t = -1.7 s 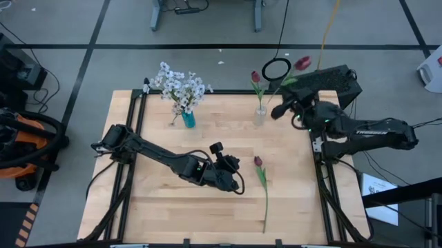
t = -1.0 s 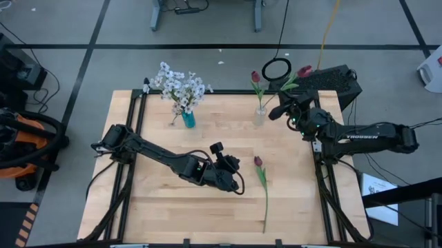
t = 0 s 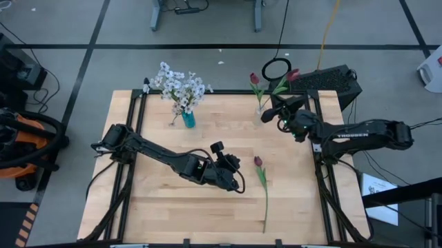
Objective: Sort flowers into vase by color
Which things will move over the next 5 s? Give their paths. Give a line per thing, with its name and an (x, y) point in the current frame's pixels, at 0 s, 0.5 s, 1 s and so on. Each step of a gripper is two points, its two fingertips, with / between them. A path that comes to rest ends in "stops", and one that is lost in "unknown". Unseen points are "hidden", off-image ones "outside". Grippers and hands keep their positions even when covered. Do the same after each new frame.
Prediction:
red tulip: (279, 89) (275, 91) (272, 93) (272, 97) (271, 102) (272, 103) stops
robot's left gripper: (239, 159)/(239, 160) (239, 159)/(239, 160) (239, 159)/(239, 160) (238, 159)/(238, 160) (238, 160)/(238, 161) (237, 160)/(238, 161) (237, 160)/(237, 161) (237, 160)/(237, 161) (237, 162)/(237, 163) (235, 170)/(235, 171) (233, 185)/(233, 186)
robot's right gripper: (271, 93)/(271, 93) (267, 96)/(267, 96) (264, 98)/(265, 98) (263, 101)/(264, 100) (262, 103)/(266, 101) (260, 107)/(270, 103) (262, 108)/(273, 103) (266, 112)/(277, 106) (271, 122)/(280, 115) (270, 147)/(276, 139) (269, 174)/(274, 165)

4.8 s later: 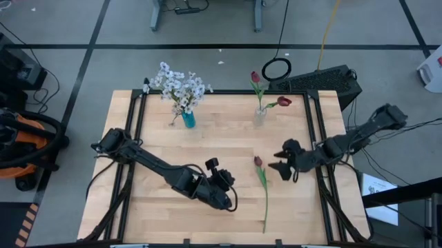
red tulip: (263, 186) (263, 186) (263, 186) (262, 186) (261, 186) (260, 187) (264, 177) (264, 176) (257, 189) (252, 201) (250, 210)
robot's left gripper: (234, 178)/(234, 179) (233, 195)/(233, 196) (238, 202)/(238, 203) (239, 202)/(239, 203) (239, 202)/(239, 203) (239, 202)/(239, 203) (241, 209)/(241, 211) (249, 194)/(251, 203) (254, 187)/(259, 204) (258, 197)/(260, 215) (260, 202)/(261, 219)
robot's right gripper: (269, 164)/(274, 155) (265, 186)/(271, 177) (264, 193)/(273, 183) (262, 192)/(269, 185) (264, 191)/(266, 188) (264, 187)/(264, 187) (265, 181)/(265, 181) (269, 176)/(269, 176) (262, 188)/(262, 188) (259, 199)/(259, 199) (259, 208)/(259, 208)

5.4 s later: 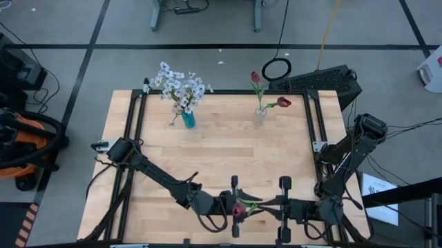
red tulip: (249, 207) (249, 208) (249, 211) (243, 195) (248, 156) (252, 119) (254, 99) (257, 99) (259, 99) stops
robot's left gripper: (262, 201)/(263, 212) (263, 206)/(263, 207) (261, 207)/(262, 207) (251, 187)/(251, 187) (250, 157)/(250, 157) (256, 113)/(256, 113) (254, 94)/(254, 94) (257, 95)/(257, 95) (257, 95)/(257, 95) (258, 97)/(258, 97) (259, 98)/(259, 99)
robot's right gripper: (257, 206)/(257, 206) (257, 205)/(257, 205) (263, 207)/(264, 197) (278, 193)/(281, 182) (272, 173)/(272, 172) (260, 168)/(260, 168) (252, 167)/(252, 167) stops

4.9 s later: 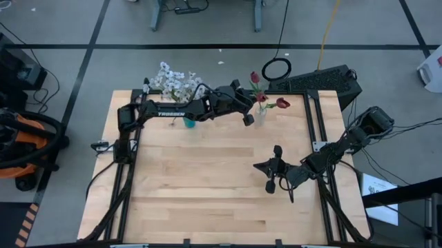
red tulip: (260, 101) (260, 104) (260, 106) (258, 112) (258, 118) (256, 118) (254, 118) (252, 118) stops
robot's left gripper: (259, 98)/(259, 98) (260, 101)/(260, 101) (260, 102)/(261, 103) (260, 100)/(262, 106) (256, 104)/(260, 114) (249, 111)/(253, 123) (242, 115)/(247, 128) (243, 110)/(248, 122) (245, 108)/(250, 120) (243, 109)/(248, 118) (240, 107)/(247, 122)

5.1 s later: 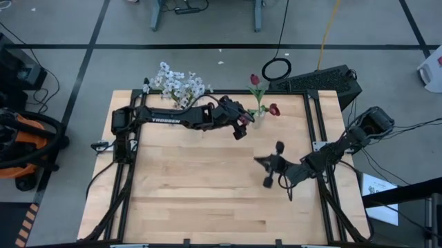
robot's left gripper: (241, 107)/(248, 122) (242, 108)/(250, 123) (243, 108)/(250, 123) (245, 110)/(252, 126) (242, 108)/(249, 123) (237, 106)/(245, 121) (235, 103)/(242, 121) (235, 108)/(242, 126) (234, 109)/(241, 127) (233, 110)/(240, 128) (233, 113)/(240, 131)
robot's right gripper: (254, 160)/(254, 160) (255, 126)/(256, 124) (253, 117)/(258, 112) (252, 112)/(254, 109) (254, 109)/(254, 109) (254, 110)/(254, 110) (255, 110)/(255, 110) (255, 111)/(255, 111) (254, 114)/(258, 110) (251, 120)/(257, 113) (254, 125)/(261, 117)

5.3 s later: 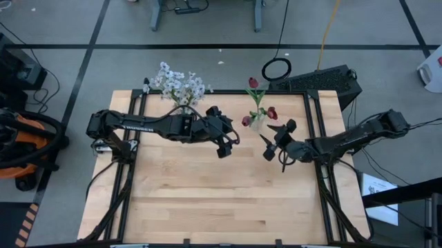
robot's left gripper: (232, 120)/(238, 139) (229, 136)/(234, 155) (226, 150)/(231, 168) (224, 151)/(229, 169) (220, 151)/(224, 167) (219, 158)/(219, 161) (216, 153)/(216, 153) (205, 159)/(205, 159) (196, 159)/(196, 159) (193, 154)/(193, 154) (191, 149)/(191, 149)
robot's right gripper: (259, 134)/(266, 125) (266, 140)/(271, 134) (263, 129)/(264, 128) (259, 125)/(259, 125) (255, 131)/(255, 131) (248, 156)/(248, 156) (267, 152)/(267, 152) stops

